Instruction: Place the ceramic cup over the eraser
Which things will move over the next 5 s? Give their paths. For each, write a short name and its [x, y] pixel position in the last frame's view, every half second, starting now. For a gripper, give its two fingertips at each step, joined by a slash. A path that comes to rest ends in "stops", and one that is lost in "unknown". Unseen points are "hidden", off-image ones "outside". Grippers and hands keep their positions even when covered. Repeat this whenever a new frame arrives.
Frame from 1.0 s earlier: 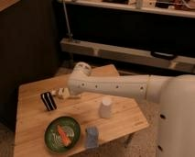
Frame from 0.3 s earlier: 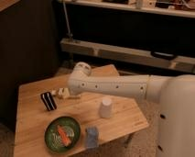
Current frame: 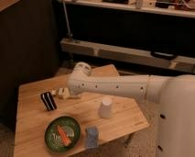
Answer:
robot's right gripper: [84, 90]/[65, 97] [84, 90]/[65, 97] [90, 86]/[71, 93] [107, 79]/[88, 84] [108, 85]/[89, 90] [114, 99]/[94, 103] [116, 97]/[95, 99] [114, 100]/[94, 103] [111, 102]/[92, 105] [108, 104]/[96, 106] [102, 105]/[101, 105]

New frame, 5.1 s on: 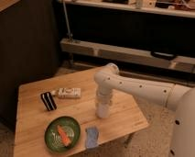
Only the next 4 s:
white ceramic cup: [103, 108] [101, 101] [90, 86] [68, 80] [54, 83] [51, 85] [49, 87] [46, 89] [45, 91]
robot's right gripper: [102, 105]/[101, 105] [99, 96]/[98, 96] [87, 81]/[85, 81] [65, 76]/[64, 76] [52, 79]/[51, 80] [47, 80]/[46, 81] [47, 83]/[46, 84] [46, 86]/[45, 87] [48, 85]/[39, 94]

